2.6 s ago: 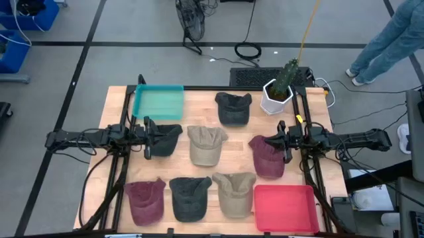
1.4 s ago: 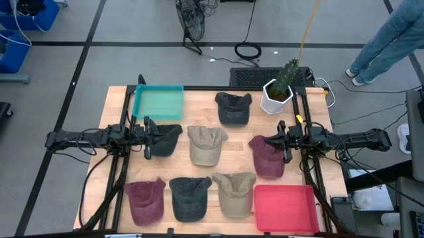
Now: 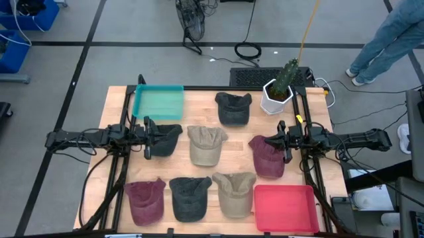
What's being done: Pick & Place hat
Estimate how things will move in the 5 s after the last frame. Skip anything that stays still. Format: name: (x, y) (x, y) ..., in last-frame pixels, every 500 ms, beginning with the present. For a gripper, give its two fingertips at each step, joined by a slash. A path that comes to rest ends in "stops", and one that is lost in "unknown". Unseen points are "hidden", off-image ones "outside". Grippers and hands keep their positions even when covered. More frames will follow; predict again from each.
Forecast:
robot's left gripper: (168, 136)/(168, 137) (168, 136)/(168, 137) (168, 136)/(168, 137) (168, 136)/(168, 137) (168, 136)/(168, 137) (168, 136)/(168, 137) (168, 136)/(168, 137) (166, 133)/(166, 134) (164, 134)/(164, 135) (172, 146)/(172, 147) (187, 153)/(187, 155)
robot's right gripper: (263, 142)/(263, 142) (263, 142)/(263, 142) (263, 142)/(263, 142) (263, 142)/(263, 142) (264, 141)/(264, 141) (265, 140)/(265, 139) (269, 136)/(269, 136) (264, 134)/(263, 134) (243, 142)/(243, 142) (234, 148)/(234, 142) (236, 159)/(236, 150)

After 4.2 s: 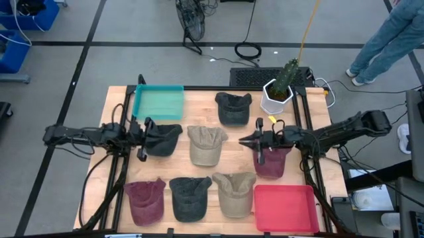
robot's left gripper: (167, 139)/(167, 140) (176, 149)/(176, 151) (191, 150)/(191, 156) (188, 158)/(185, 170) (170, 158)/(169, 168) (160, 148)/(159, 160) (159, 147)/(159, 158) (159, 146)/(159, 154) (160, 148)/(160, 151) (168, 150)/(168, 153) (165, 141)/(165, 142)
robot's right gripper: (238, 140)/(238, 139) (234, 155)/(233, 148) (237, 160)/(237, 152) stops

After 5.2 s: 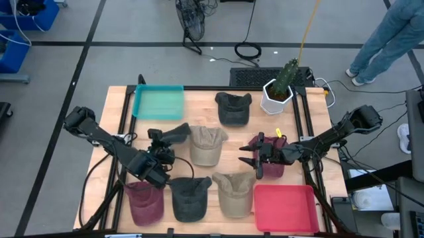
black cap: (172, 137) (197, 135) (208, 136) (210, 139) (213, 142) (219, 143) (232, 163) (248, 183) (271, 189) (282, 192) (283, 206)
robot's left gripper: (170, 140)/(170, 140) (193, 140)/(193, 140) (202, 141)/(202, 142) (204, 142)/(204, 143) (204, 142)/(204, 143) (203, 142)/(204, 145) (193, 140)/(193, 143) (183, 134)/(183, 138) (187, 137)/(187, 140) (191, 136)/(191, 139) (191, 137)/(191, 140)
robot's right gripper: (238, 157)/(239, 149) (237, 162)/(238, 153) (218, 158)/(221, 150) (208, 148)/(211, 141) (210, 146)/(211, 143) (217, 146)/(217, 146) (235, 163)/(235, 162) (258, 175)/(259, 174) (276, 175)/(276, 175) (285, 174)/(285, 174) (287, 189)/(287, 188)

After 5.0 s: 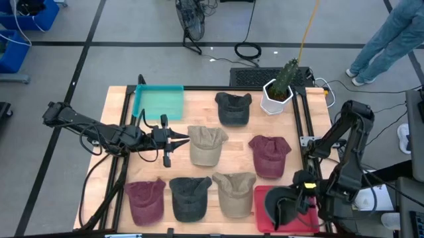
black cap: (283, 206) (280, 198) (282, 190) (286, 173) (279, 147) (275, 150) (277, 183) (282, 202) (285, 199) (289, 207) (290, 209)
robot's left gripper: (191, 137)/(191, 140) (191, 136)/(191, 139) (191, 138)/(191, 140) (192, 129)/(192, 132) (200, 116)/(201, 119) (211, 130)/(210, 136) (213, 139)/(212, 152) (205, 158)/(204, 172) (202, 160)/(203, 173) (204, 162)/(206, 175) (204, 163)/(206, 176)
robot's right gripper: (287, 189)/(287, 188) (285, 180)/(285, 179) (286, 173)/(286, 173) (294, 160)/(294, 160) (292, 129)/(292, 129) (278, 133)/(278, 133) (279, 162)/(279, 162) (286, 189)/(286, 188) (284, 197)/(284, 197) (292, 210)/(292, 207) (306, 228)/(304, 219)

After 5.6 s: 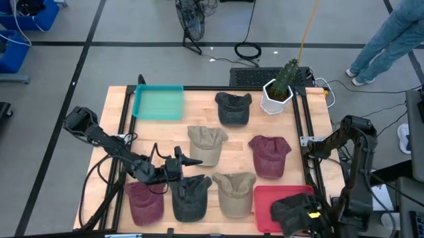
black cap: (291, 212) (284, 214) (281, 208) (280, 203) stops
robot's left gripper: (204, 162)/(206, 175) (204, 162)/(206, 175) (204, 162)/(206, 175) (204, 162)/(206, 175) (204, 162)/(206, 175) (204, 162)/(206, 175) (204, 162)/(206, 175) (204, 160)/(206, 173) (206, 159)/(208, 171) (208, 140)/(212, 152) (211, 128)/(214, 140)
robot's right gripper: (304, 234)/(302, 224) (298, 232)/(296, 223) (289, 224)/(288, 215) (289, 221)/(287, 209) (286, 230)/(283, 220) (289, 234)/(286, 230) (288, 223)/(287, 221) (282, 217)/(281, 216) (247, 160)/(247, 157) (239, 126)/(240, 121) (231, 107)/(232, 103)

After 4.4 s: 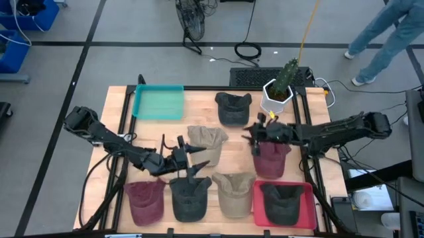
black cap: (233, 108) (233, 109) (233, 109) (232, 109) (232, 109) (232, 110) (232, 108) (235, 110) (244, 123) (261, 148) (268, 167)
robot's left gripper: (208, 147)/(211, 160) (213, 131)/(216, 143) (206, 122)/(210, 133) (204, 115)/(208, 126) (205, 114)/(208, 125) (205, 114)/(208, 125) (205, 114)/(208, 125) (205, 115)/(208, 126) (205, 115)/(208, 125) (207, 120)/(209, 131) (211, 134)/(212, 146)
robot's right gripper: (240, 134)/(241, 129) (231, 109)/(232, 104) (233, 106)/(234, 102) (232, 107)/(233, 104) (231, 110)/(232, 104) (233, 110)/(234, 105) (232, 107)/(233, 105) (234, 104)/(234, 104) (243, 123)/(243, 123) (263, 148)/(263, 148) (271, 169)/(271, 169)

